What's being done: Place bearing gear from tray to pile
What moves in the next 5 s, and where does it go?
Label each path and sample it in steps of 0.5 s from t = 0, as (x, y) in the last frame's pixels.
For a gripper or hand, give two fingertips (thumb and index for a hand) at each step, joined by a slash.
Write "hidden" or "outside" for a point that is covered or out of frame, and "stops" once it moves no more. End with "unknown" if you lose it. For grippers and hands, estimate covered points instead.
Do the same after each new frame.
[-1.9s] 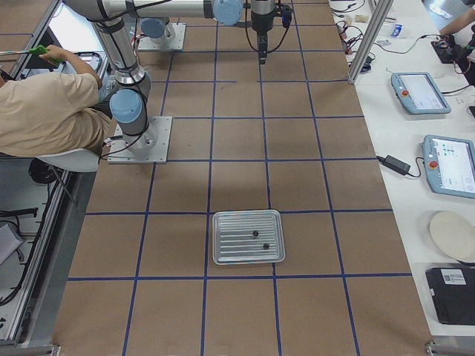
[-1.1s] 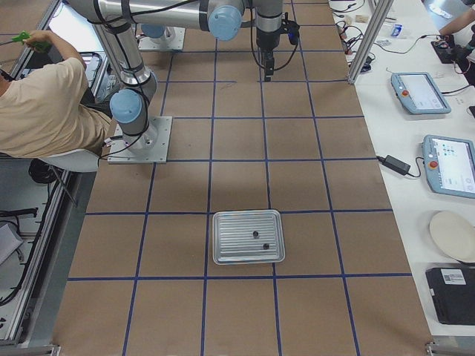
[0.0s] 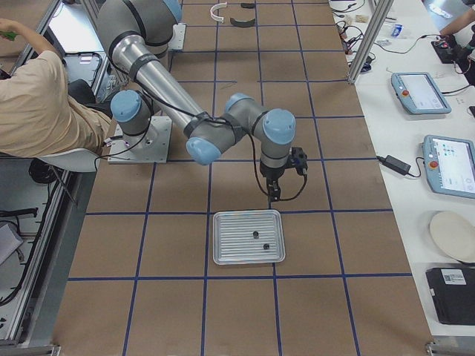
small black bearing gear: (255, 234) hidden hidden hidden hidden hidden hidden hidden (280, 99) (270, 89) (260, 79)
hand on the right: (1, 26)/(0, 32) (4, 22)/(0, 30) (6, 19)/(1, 28) outside outside outside outside outside (16, 30)/(10, 37) outside outside
robot's right gripper: (267, 178)/(271, 201) (260, 211)/(266, 234) (257, 222)/(262, 243) (257, 226)/(260, 242) (256, 229)/(259, 240) (257, 232)/(258, 238) (270, 211)/(271, 217) (286, 144)/(287, 148) (278, 90)/(278, 94) (261, 70)/(261, 73) (254, 67)/(255, 71)

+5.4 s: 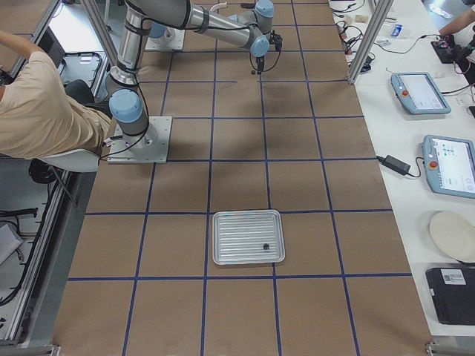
small black bearing gear: (253, 72) (253, 72) (253, 72) (253, 72) (253, 72) (253, 72) (254, 71) (256, 68) (259, 57) (264, 30) (266, 13)
small black bearing gear: (266, 246) (266, 246) (266, 246) (266, 246) (266, 246) (266, 246) (266, 246) hidden hidden hidden (290, 185)
green-handled reacher tool: hidden hidden hidden hidden hidden hidden (17, 18) (21, 17) (26, 18) (35, 26) (42, 30)
hand on the right: outside outside outside outside outside outside (20, 9)/(14, 19) (26, 7)/(21, 18) (35, 9)/(30, 19) (50, 18)/(43, 24) (61, 23)/(54, 28)
robot's left gripper: outside outside/(261, 3) (261, 19)/(261, 29) (259, 43)/(259, 54) (255, 55)/(255, 66) (254, 61)/(253, 70) (253, 63)/(252, 71) (253, 65)/(253, 69) (260, 54)/(260, 57) (268, 23)/(268, 25) (262, 1)/(262, 3)
robot's right gripper: (257, 63)/(258, 73) (278, 81)/(282, 95) (290, 122)/(294, 139) (281, 167)/(285, 187) (272, 208)/(277, 230) (265, 227)/(271, 249) (264, 231)/(270, 253) (264, 235)/(269, 252) (265, 242)/(267, 248) (271, 233)/(273, 239) (293, 172)/(294, 177)

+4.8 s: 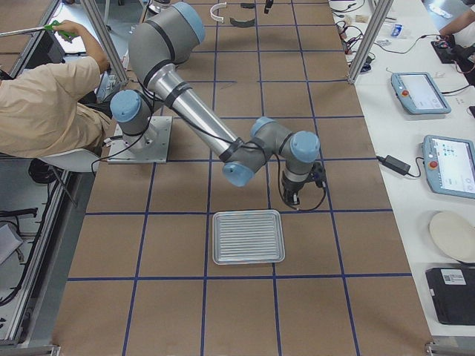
small black bearing gear: (295, 206) (283, 148) (271, 89) (260, 75) (252, 72) stops
green-handled reacher tool: (41, 30) (44, 30) (48, 30) (51, 21) (54, 11) (57, 6) (57, 6) (47, 21) (37, 37) (32, 38) (29, 33)
hand on the right: (59, 23)/(52, 28) (63, 23)/(57, 29) (67, 23)/(61, 29) (63, 14)/(57, 19) (56, 4)/(50, 8) outside outside outside (37, 40)/(31, 42) stops
robot's left gripper: (265, 7)/(265, 9) outside outside/(248, 1) (244, 7)/(244, 9) (243, 9)/(243, 11) (244, 3)/(244, 9) outside (264, 6)/(264, 15) (261, 35)/(260, 44) (252, 55)/(251, 65) (250, 60)/(249, 70)
robot's right gripper: (286, 197)/(288, 203) (295, 129)/(295, 133) (274, 80)/(275, 84) (254, 65)/(255, 68) (255, 63)/(256, 68) (273, 59)/(276, 72) (271, 53)/(273, 68) (268, 48)/(268, 63) stops

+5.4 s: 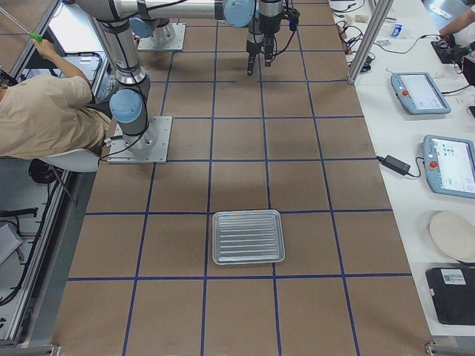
hand on the right: (40, 39)/(33, 42) (61, 50)/(60, 51) (82, 61)/(87, 61) outside outside outside outside outside outside (66, 65)/(68, 54) (63, 66)/(63, 57)
robot's left gripper: (250, 63)/(249, 71) (250, 67)/(249, 70) (260, 54)/(259, 57) (270, 14)/(270, 16) outside outside (245, 3)/(244, 4) (242, 6)/(242, 7) stops
robot's right gripper: (268, 51)/(268, 65) (268, 49)/(268, 64) (266, 47)/(266, 61) (265, 44)/(264, 59) (265, 40)/(265, 56) (261, 44)/(263, 59) stops

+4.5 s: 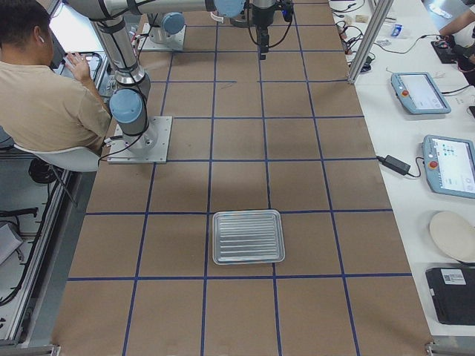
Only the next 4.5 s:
hand on the right: (66, 65)/(68, 54) (62, 67)/(62, 57) (58, 68)/(55, 60) (54, 71)/(50, 62) (56, 73)/(52, 65) (54, 73)/(51, 64) (52, 73)/(51, 63) (56, 77)/(57, 68) (69, 88)/(74, 82) (82, 98)/(91, 96)
robot's left gripper: (241, 7)/(240, 9) (241, 7)/(240, 9) (242, 5)/(241, 8) outside outside outside outside outside outside outside

